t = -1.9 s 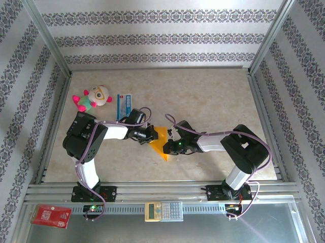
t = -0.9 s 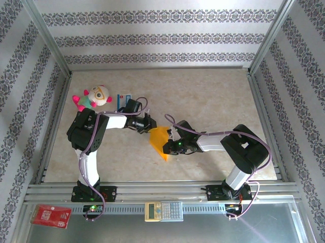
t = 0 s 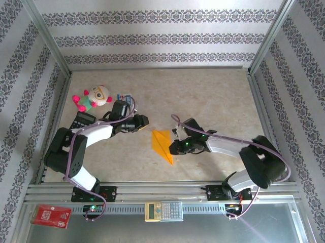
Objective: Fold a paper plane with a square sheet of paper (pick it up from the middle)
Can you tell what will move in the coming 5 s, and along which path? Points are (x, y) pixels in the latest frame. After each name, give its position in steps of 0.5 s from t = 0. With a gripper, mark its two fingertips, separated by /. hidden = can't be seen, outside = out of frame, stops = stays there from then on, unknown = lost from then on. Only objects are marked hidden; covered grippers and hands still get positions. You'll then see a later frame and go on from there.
orange folded paper: (163, 144) (162, 144) (162, 144) (162, 144) (162, 144) (162, 144) (162, 144) (168, 141) (171, 139) stops
robot's left gripper: (146, 125)/(150, 123) (156, 133)/(159, 131) (156, 134)/(158, 134) (156, 134)/(158, 134) (156, 134)/(159, 134) (156, 134)/(159, 134) (156, 134)/(159, 133) (155, 127)/(159, 125) (136, 111)/(140, 109) (126, 120)/(130, 117) (129, 126)/(133, 123)
robot's right gripper: (169, 152)/(170, 152) (170, 144)/(174, 145) (168, 146)/(173, 147) (167, 146)/(171, 147) (165, 147)/(170, 147) (164, 144)/(168, 145) (166, 146)/(167, 146) (171, 143)/(171, 143) (195, 119)/(195, 119) (178, 136)/(178, 136) (163, 138)/(167, 137)

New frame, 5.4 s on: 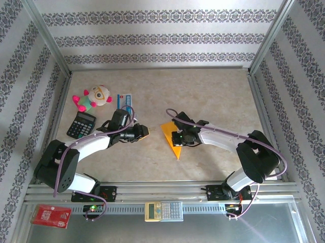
orange folded paper: (173, 138) (172, 138) (172, 138) (171, 139) (165, 136) stops
robot's left gripper: (147, 135)/(150, 133) (162, 135)/(163, 134) (167, 132)/(169, 131) (168, 133)/(170, 132) (160, 127)/(164, 126) (162, 136)/(162, 136) (160, 142)/(160, 141) (160, 142)/(161, 141) (160, 142)/(161, 141) (158, 140)/(163, 141) (157, 146)/(164, 150)
robot's right gripper: (175, 142)/(176, 142) (169, 144)/(169, 144) (174, 141)/(175, 141) (170, 151)/(171, 152) (157, 147)/(159, 147) (174, 135)/(178, 137) (170, 136)/(177, 140) (170, 137)/(174, 139) (172, 137)/(172, 137) stops

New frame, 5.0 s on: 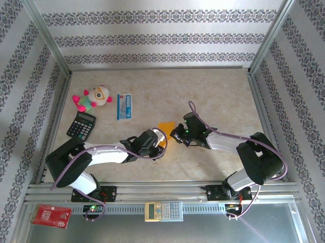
orange folded paper: (165, 136) (165, 136) (165, 136) (165, 137) (165, 138) (166, 139) (167, 140) stops
robot's left gripper: (157, 146)/(164, 150) (158, 143)/(164, 148) (159, 144)/(162, 147) (160, 146)/(161, 146) (160, 147)/(160, 147) (161, 147)/(161, 147) (164, 150)/(165, 150) stops
robot's right gripper: (171, 136)/(171, 136) (170, 136)/(170, 136) (169, 136)/(169, 136) (169, 136)/(169, 136) (172, 133)/(174, 136) (173, 133)/(177, 137) (178, 130)/(181, 133) (178, 133)/(182, 136) (178, 134)/(182, 137) (176, 135)/(180, 137) (171, 138)/(172, 139)

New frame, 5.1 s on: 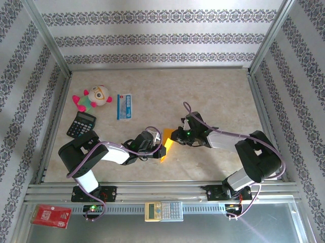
robot's right gripper: (171, 138)/(172, 139) (166, 138)/(167, 139) (165, 138)/(165, 138) (165, 134)/(166, 134) (168, 131)/(170, 132) (164, 135)/(165, 135) (164, 135)/(164, 136) (164, 137)/(164, 137) (164, 136)/(164, 136) (163, 134)/(164, 134) (166, 130)/(166, 130)

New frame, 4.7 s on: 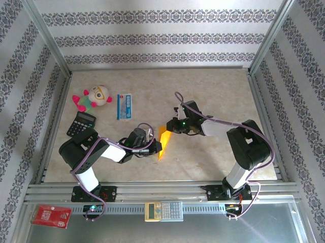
robot's right gripper: (166, 129)/(166, 129) (166, 132)/(166, 132) (167, 135)/(168, 135) (163, 138)/(164, 138) stops

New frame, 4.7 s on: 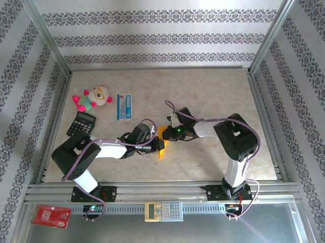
robot's left gripper: (164, 146)/(165, 146) (163, 147)/(164, 147) (161, 148)/(162, 148) (160, 149)/(162, 149) (161, 148)/(163, 148) (165, 146)/(167, 146) (165, 149)/(166, 149) (164, 150)/(166, 150) (164, 151)/(166, 151) stops

